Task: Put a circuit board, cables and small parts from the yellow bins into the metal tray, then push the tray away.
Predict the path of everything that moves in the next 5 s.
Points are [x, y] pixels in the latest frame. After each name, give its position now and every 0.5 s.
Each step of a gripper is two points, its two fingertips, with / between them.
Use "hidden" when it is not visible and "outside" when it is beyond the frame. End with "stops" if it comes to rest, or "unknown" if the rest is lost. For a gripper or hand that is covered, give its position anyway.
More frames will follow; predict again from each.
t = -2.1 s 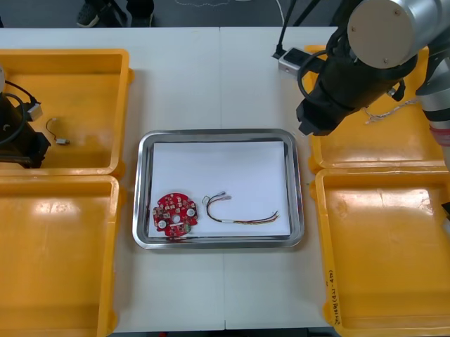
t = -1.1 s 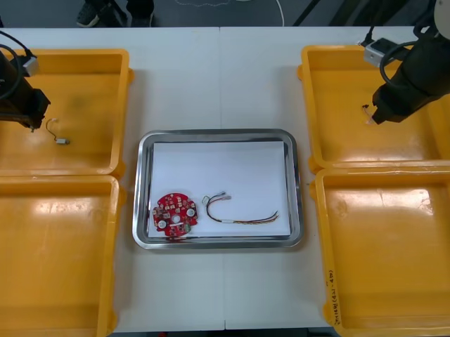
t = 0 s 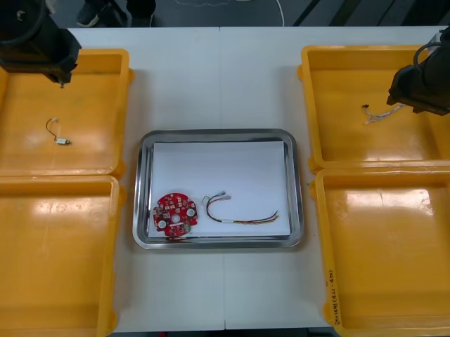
small silver motor with wire: [56, 77] [96, 104] [136, 132] [170, 156] [169, 162] stops
white twisted cable: [394, 110] [394, 110] [394, 110] [394, 110] [394, 110] [393, 111] [384, 115] [360, 127] [351, 131] stops
robot's left gripper: [70, 81]/[65, 81] [137, 93]/[132, 94] [170, 140]/[165, 140] [181, 161]/[176, 161] [179, 169]/[175, 170] [186, 168]/[164, 169] [174, 158]/[151, 159] [164, 122]/[139, 124] [119, 102]/[93, 106] [72, 110]/[46, 111] [64, 111]/[40, 115]
robot's right gripper: [386, 104]/[408, 111] [394, 102]/[414, 114] [392, 105]/[409, 118] [385, 96]/[400, 111] [381, 104]/[396, 118] [378, 106]/[389, 118] [380, 115]/[380, 115] [351, 129]/[351, 129] [344, 138]/[344, 139] [341, 130]/[354, 146] [345, 132]/[359, 147]

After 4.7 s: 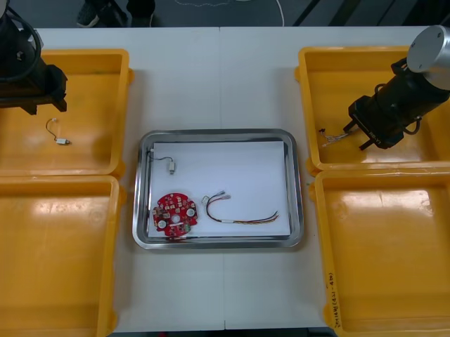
small silver motor with wire: [58, 136] [58, 136] [58, 136] [58, 136] [58, 136] hidden hidden hidden [69, 131] [65, 129] [60, 124]
white twisted cable: [349, 132] [349, 132] [349, 132] [349, 132] [349, 132] [348, 130] [344, 129] [347, 134] [353, 122] [351, 123] [332, 125]
robot's left gripper: [67, 110]/[42, 112] [64, 113]/[41, 115] [67, 117]/[45, 118] [67, 131]/[46, 131] [71, 136]/[50, 135] [77, 142]/[57, 142] [79, 145]/[58, 145] [79, 145]/[65, 145] [72, 144]/[69, 144] [63, 142]/[60, 142] [60, 142]/[57, 142]
robot's right gripper: [343, 133]/[357, 148] [346, 128]/[360, 143] [347, 120]/[360, 136] [344, 119]/[357, 135] [342, 119]/[355, 135] [348, 127]/[349, 128] [344, 127]/[344, 127] [349, 130]/[350, 131] [353, 112]/[353, 112] [352, 113]/[353, 113] [323, 118]/[324, 118]

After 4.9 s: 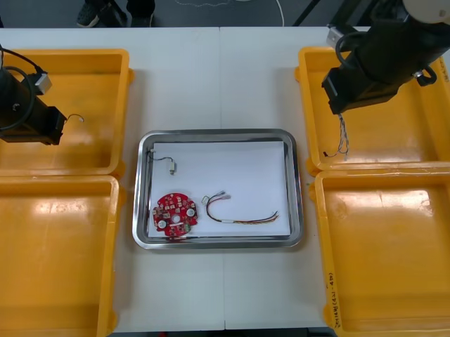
small silver motor with wire: [63, 127] [51, 112] [46, 86] [65, 83] [72, 82] [72, 82] [72, 82] [73, 82] [81, 87] [104, 99] [141, 116]
white twisted cable: [340, 122] [303, 135] [264, 153] [251, 169] [243, 179] [241, 182] stops
robot's left gripper: [60, 142]/[57, 142] [48, 130]/[45, 130] [48, 107]/[44, 107] [73, 104]/[69, 105] [73, 104]/[70, 105] [73, 104]/[69, 104] [73, 104]/[69, 104] [74, 104]/[70, 105] [75, 104]/[71, 105] [98, 118]/[95, 118] [139, 139]/[135, 140]
robot's right gripper: [331, 114]/[331, 113] [291, 128]/[291, 128] [254, 149]/[254, 149] [238, 164]/[238, 164] [233, 177]/[233, 177] [230, 185]/[232, 179] [228, 188]/[233, 167] [240, 178]/[247, 158] [286, 159]/[295, 141] [327, 147]/[345, 134] [367, 175]/[389, 168]

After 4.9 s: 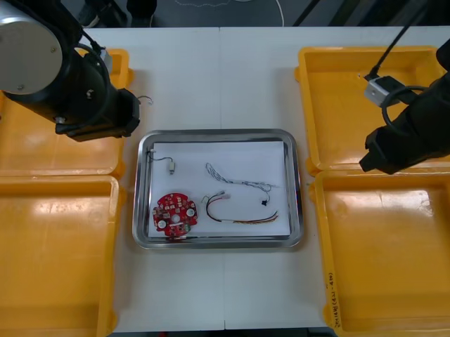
small silver motor with wire: [133, 112] [175, 133] [179, 146] [182, 159] stops
robot's left gripper: [131, 135]/[127, 136] [170, 153]/[167, 153] [180, 173]/[177, 173] [178, 179]/[174, 179] [186, 174]/[183, 174] [186, 175]/[183, 175] [193, 172]/[172, 172] [188, 154]/[164, 154] [171, 133]/[146, 134] [117, 122]/[91, 124] [66, 122]/[38, 125]
robot's right gripper: [360, 170]/[383, 161] [382, 197]/[406, 193] [388, 207]/[414, 205] [384, 207]/[409, 206] [384, 207]/[409, 206] [384, 207]/[409, 206] [384, 207]/[409, 206] [384, 207]/[409, 206] [383, 208]/[408, 207] [381, 209]/[406, 208] [380, 210]/[404, 209]

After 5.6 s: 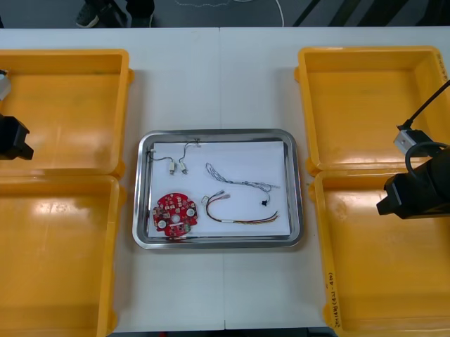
robot's left gripper: [34, 155]/[7, 154] [20, 173]/outside [8, 201]/outside [6, 211]/outside stops
robot's right gripper: [375, 212]/[399, 211] [339, 207]/[361, 200] [309, 215]/[322, 195] [287, 222]/[294, 198] [248, 237]/[251, 211] [221, 245]/[222, 219] [216, 252]/[215, 227] [221, 259]/[218, 235] [218, 264]/[215, 240] [218, 264]/[215, 240] [217, 254]/[216, 245]

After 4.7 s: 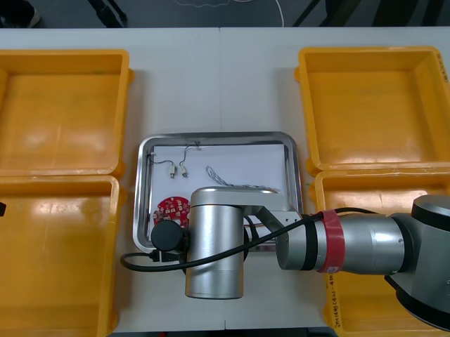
small silver motor with wire: [167, 166] [164, 164] [163, 159] [168, 138] [172, 118] [170, 101] [169, 88] [172, 76] [174, 66] [172, 60] [173, 56]
small silver motor with wire: [185, 164] [182, 162] [180, 155] [184, 135] [188, 114] [186, 97] [185, 85] [188, 74] [189, 64] [187, 57] [188, 53]
white twisted cable: [241, 185] [238, 181] [237, 173] [239, 154] hidden hidden hidden hidden hidden hidden [235, 65]
metal tray lined with white paper: [219, 192] [216, 188] [214, 181] [216, 160] [218, 139] [215, 120] [214, 106] [216, 94] [216, 83] [214, 74] [215, 70]
round red circuit board: [175, 218] [173, 215] [172, 207] [175, 184] [177, 160] [175, 142] [175, 128] [177, 114] [178, 102] [177, 94] [179, 89]
red, black and yellow cable: [236, 215] [235, 211] [234, 203] [235, 181] [235, 160] [232, 140] [231, 126] [232, 113] [232, 101] [230, 91] [231, 86]
robot's right gripper: [218, 260]/[216, 243] [217, 253]/[216, 244] [215, 240]/[214, 232] [217, 217]/[216, 210] [217, 192]/[217, 185] [215, 172]/[215, 166] [214, 155]/[214, 150] [216, 142]/[216, 136] [215, 127]/[215, 122] [214, 117]/[214, 112] [216, 113]/[216, 108]

